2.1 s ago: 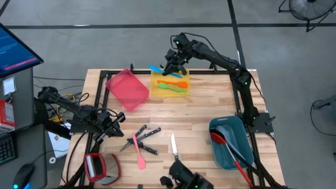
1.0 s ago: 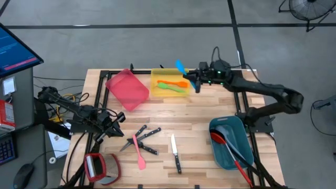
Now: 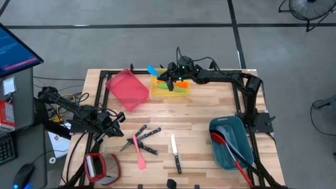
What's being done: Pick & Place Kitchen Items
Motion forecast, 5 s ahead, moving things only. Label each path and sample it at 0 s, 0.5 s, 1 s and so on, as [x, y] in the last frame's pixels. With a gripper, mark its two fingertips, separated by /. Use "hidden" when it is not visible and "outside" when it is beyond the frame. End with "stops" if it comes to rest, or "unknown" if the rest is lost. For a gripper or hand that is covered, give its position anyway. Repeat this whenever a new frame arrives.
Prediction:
blue silicone spatula: [160, 76] [166, 79] [171, 81] [172, 83] stops
robot's left gripper: [123, 135]/[123, 136] [123, 135]/[123, 136] [123, 135]/[123, 136] [123, 135]/[123, 136] [123, 135]/[123, 136] [123, 135]/[123, 136] [123, 135]/[123, 136] [123, 135]/[123, 136] [123, 135]/[123, 136] [123, 135]/[123, 135] [116, 123]/[115, 123]
robot's right gripper: [158, 77]/[158, 77] [163, 79]/[163, 79] [170, 82]/[171, 81] [170, 84]/[170, 83] [169, 85]/[171, 83] [165, 76]/[168, 70] [164, 73]/[166, 67] [156, 88]/[157, 80] [166, 119]/[164, 111] [161, 135]/[162, 128] [159, 142]/[160, 135]

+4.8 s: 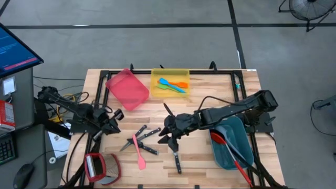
robot's left gripper: [120, 131]/[119, 131] [114, 111]/[114, 112] [113, 108]/[112, 109] [126, 110]/[126, 111] [149, 144]/[145, 150] [146, 151]/[141, 157] [145, 154]/[140, 159] [144, 154]/[139, 159] [142, 153]/[138, 158] [138, 154]/[138, 155] [142, 153]/[141, 153]
robot's right gripper: [158, 141]/[159, 135] [164, 147]/[165, 140] [169, 156]/[169, 148] [174, 160]/[173, 153] [179, 159]/[178, 152] [180, 160]/[179, 152] [181, 160]/[180, 152] [183, 162]/[182, 154] stops

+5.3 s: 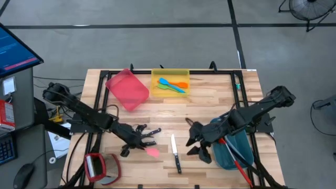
pink silicone spatula: [143, 149] [139, 125] [141, 103] [158, 90] [164, 84] [170, 78] [170, 81] [169, 83] [169, 84] [171, 86] [171, 86]
robot's left gripper: [145, 148]/[145, 149] [147, 121]/[147, 122] [139, 102]/[139, 102] [167, 81]/[167, 81] [174, 74]/[174, 74] [174, 78]/[174, 78] [173, 80]/[173, 80] [172, 82]/[172, 82] [170, 81]/[171, 83] [171, 74]/[173, 80] [171, 80]/[173, 87]
robot's right gripper: [187, 154]/[186, 146] [199, 133]/[198, 124] [211, 121]/[208, 111] [213, 119]/[211, 109] stops

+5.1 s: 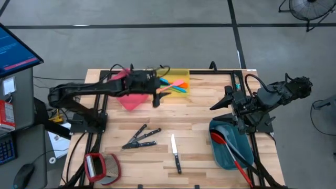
robot's left gripper: [170, 85]/[171, 92] [164, 114]/[164, 122] [155, 127]/[154, 134] [149, 135]/[147, 142] [146, 134]/[146, 141] [145, 140]/[145, 147] [149, 142]/[149, 149] [146, 143]/[145, 148] stops
robot's right gripper: [212, 118]/[210, 109] [212, 118]/[210, 109] [212, 118]/[209, 109] [207, 119]/[206, 110] [205, 116]/[204, 107] stops

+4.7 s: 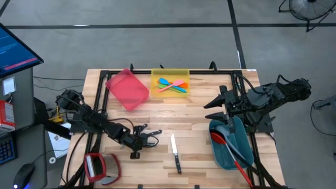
short black-handled knife: [138, 145] [140, 143] [135, 121] [134, 106] [133, 91] [124, 82] [118, 70] [121, 73] [125, 81] [128, 88] [128, 91]
robot's left gripper: [145, 145]/[144, 147] [148, 141]/[148, 143] [139, 115]/[138, 117] [114, 101]/[111, 103] [134, 85]/[134, 87] [122, 74]/[124, 75] [116, 65]/[118, 65] [120, 68]/[122, 68] [125, 76]/[127, 76] [127, 85]/[129, 84] [128, 88]/[129, 88]

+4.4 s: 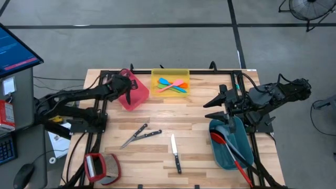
short black-handled knife: [128, 88] [128, 90] [129, 93] stops
black-handled steak knife: [134, 136] [134, 136] [134, 136] [134, 136] [134, 136] [134, 136] [134, 136] [134, 135] [134, 134] [131, 127] [121, 117]
robot's left gripper: [127, 83]/[129, 83] [128, 87]/[129, 87] [127, 88]/[129, 88] [128, 87]/[133, 87] [139, 95]/[141, 98] [142, 120]/[144, 125] [140, 124]/[143, 129] [139, 126]/[141, 130] [139, 129]/[140, 129] [143, 121]/[143, 121] [116, 102]/[115, 103]

